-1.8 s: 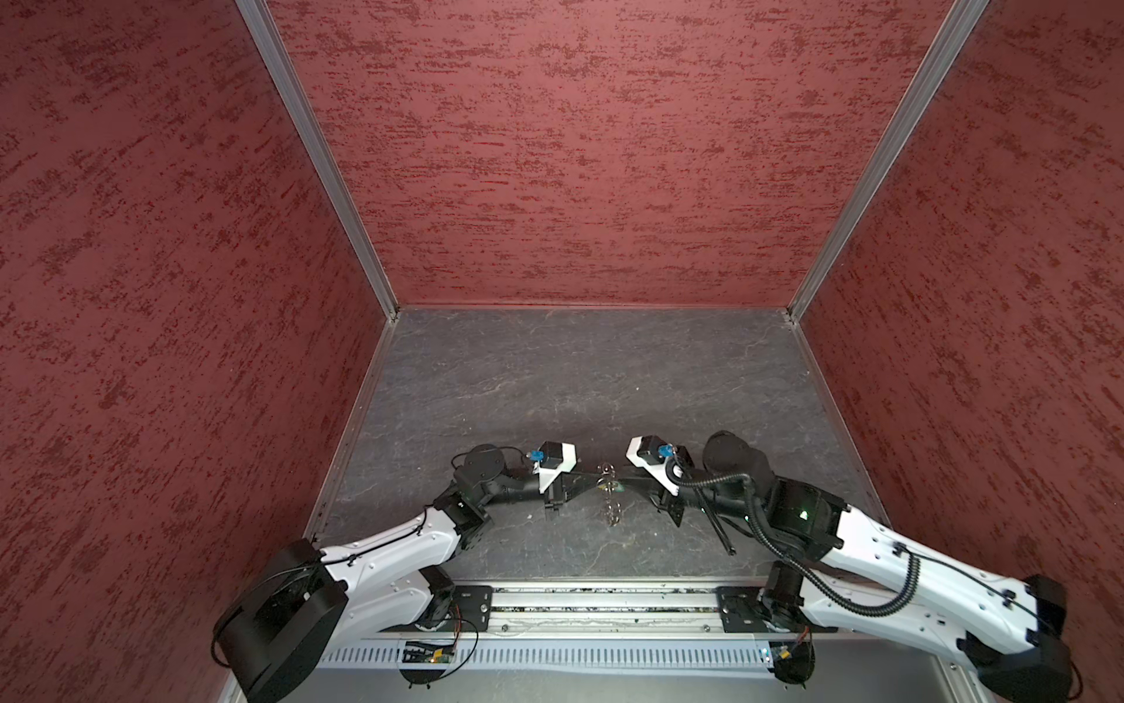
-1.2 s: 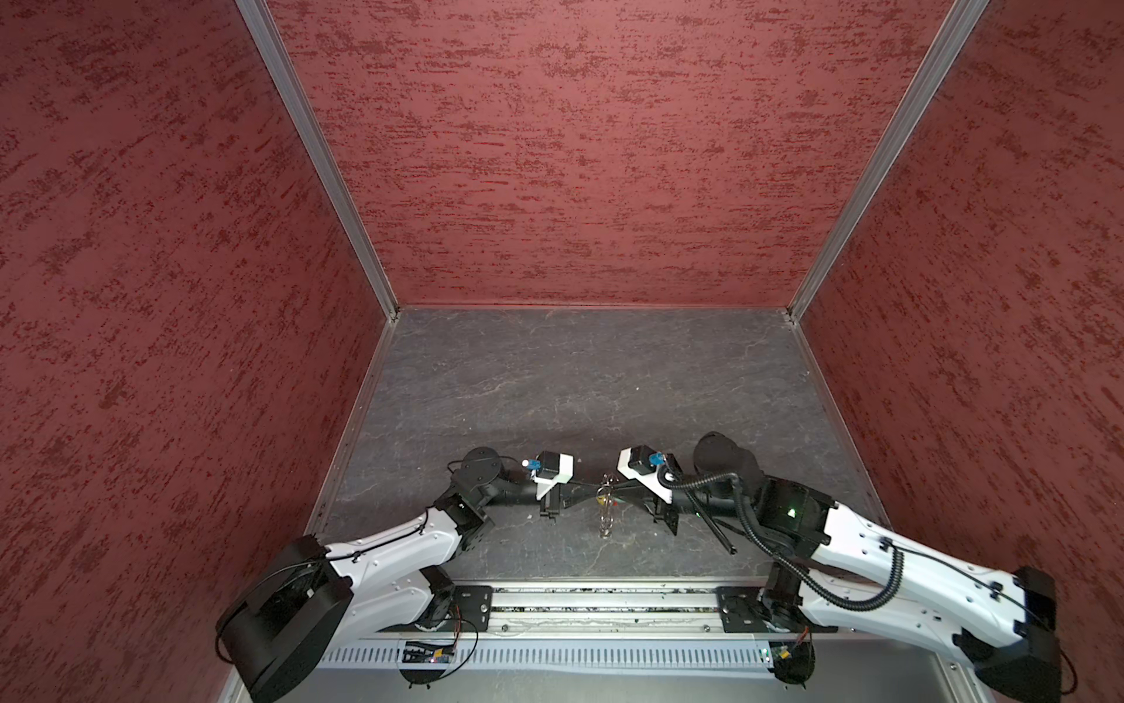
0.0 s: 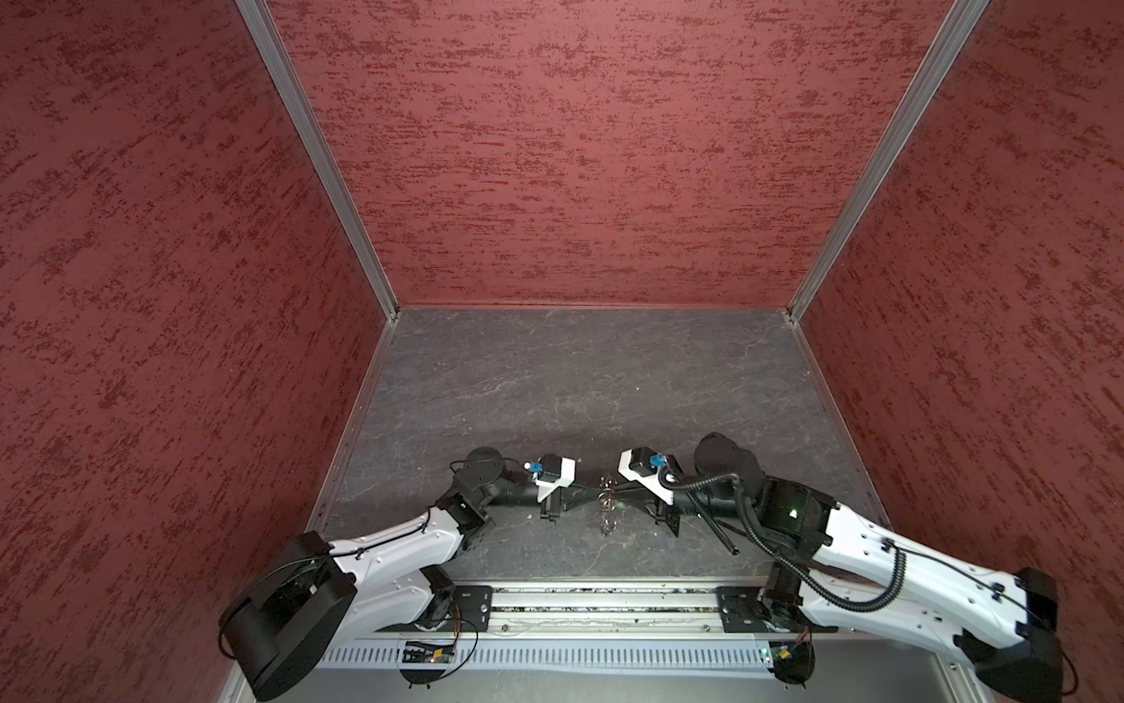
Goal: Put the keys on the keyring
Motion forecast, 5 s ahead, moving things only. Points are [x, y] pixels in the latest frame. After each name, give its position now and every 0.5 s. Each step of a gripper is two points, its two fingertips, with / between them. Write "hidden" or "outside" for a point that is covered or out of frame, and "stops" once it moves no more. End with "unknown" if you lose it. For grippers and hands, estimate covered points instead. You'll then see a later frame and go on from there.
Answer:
robot's left gripper: [608, 494]/[608, 495] [609, 498]/[609, 499] [609, 492]/[609, 500] [608, 497]/[608, 502] [609, 496]/[609, 499] [611, 483]/[611, 483] [613, 472]/[613, 472] [617, 483]/[617, 483] [617, 486]/[617, 486] [613, 489]/[613, 490] [613, 494]/[613, 495]
robot's right gripper: [612, 496]/[613, 490] [613, 499]/[614, 499] [615, 500]/[615, 499] [617, 500]/[617, 499] [616, 499]/[616, 499] [622, 490]/[625, 480] [624, 477]/[627, 469] [624, 481]/[627, 472] [623, 487]/[626, 478] [618, 493]/[620, 484] [617, 496]/[617, 495]

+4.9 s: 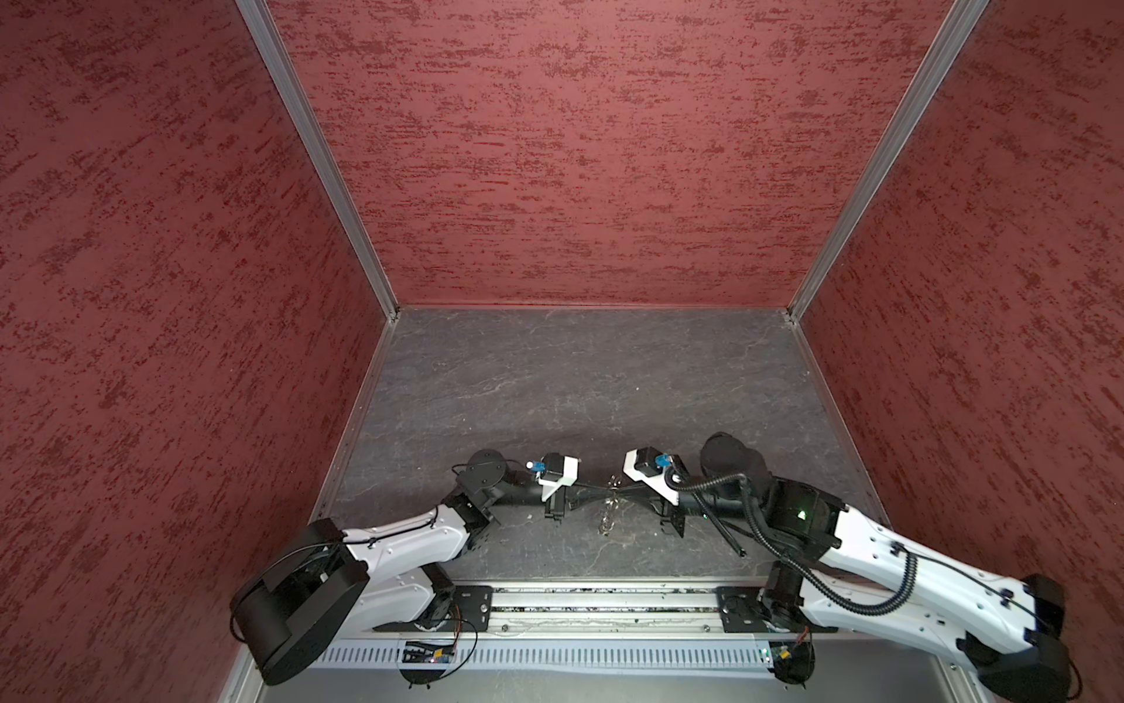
robot's right gripper: [617, 495]/[617, 494] [618, 491]/[618, 491] [616, 490]/[616, 490] [615, 491]/[615, 491] [613, 491]/[613, 491] [622, 484]/[627, 468] [616, 480]/[618, 473] [611, 490]/[613, 485] [613, 493]/[613, 493] stops

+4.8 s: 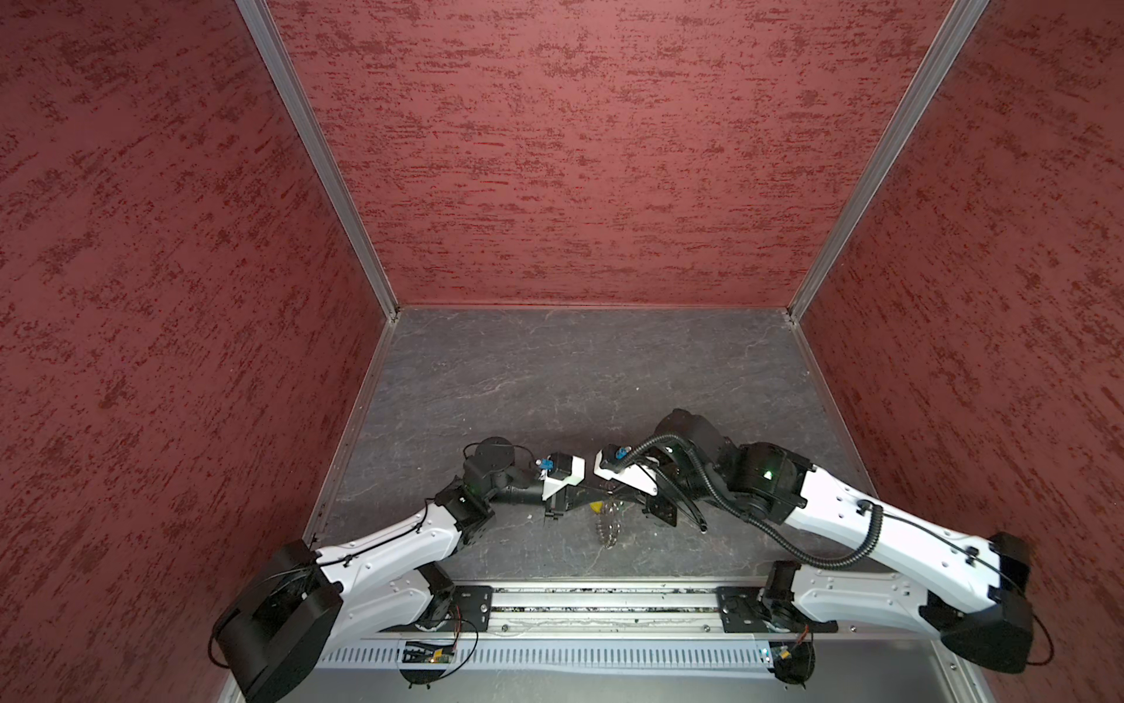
robot's right gripper: [613, 496]/[613, 495] [623, 483]/[626, 471] [617, 488]/[619, 477] [611, 493]/[613, 486] [614, 495]/[616, 480] [611, 490]/[612, 484] [612, 490]/[612, 489] [610, 486]/[610, 486] [609, 490]/[609, 489] [615, 486]/[617, 477] [611, 486]/[612, 480]

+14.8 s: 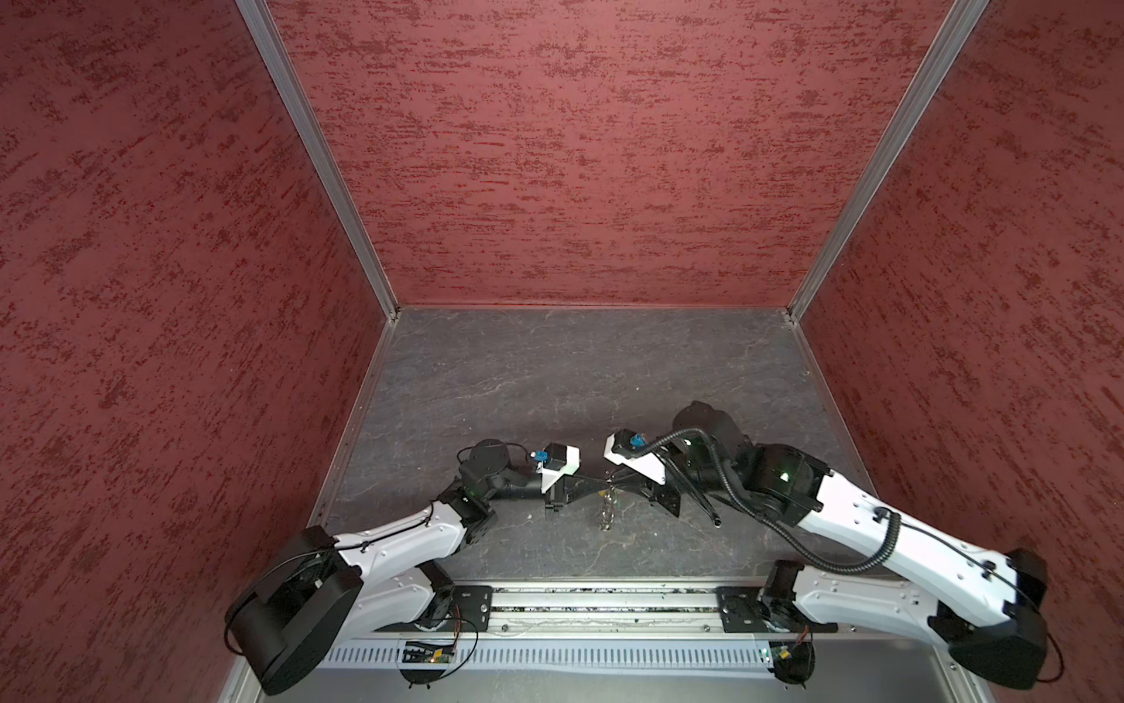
large metal keyring with small rings: [608, 499] [611, 503] [606, 503] [606, 506] [607, 506] [605, 503] [603, 500] [597, 460] [602, 450] [609, 455] [612, 468]
yellow-headed key: [606, 492] [601, 494] [605, 496] [603, 498] [601, 498] [602, 496] [599, 492] [588, 457] [589, 452] [595, 457] [600, 461]
robot's left gripper: [608, 484]/[608, 484] [609, 483]/[609, 483] [608, 487]/[608, 487] [608, 486]/[608, 490] [609, 488]/[609, 488] [609, 488]/[609, 488] [605, 483]/[605, 483] [597, 443]/[597, 444] [595, 420]/[596, 420] [607, 436]/[607, 437] [615, 444]/[615, 445]
robot's right gripper: [614, 484]/[616, 475] [616, 489]/[618, 481] [612, 487]/[612, 486] [612, 487]/[612, 487] [614, 487]/[615, 482] [616, 483]/[617, 477] [615, 484]/[616, 478] [637, 466]/[653, 447] [613, 466]/[633, 448] [616, 467]/[637, 443] [615, 467]/[624, 452]

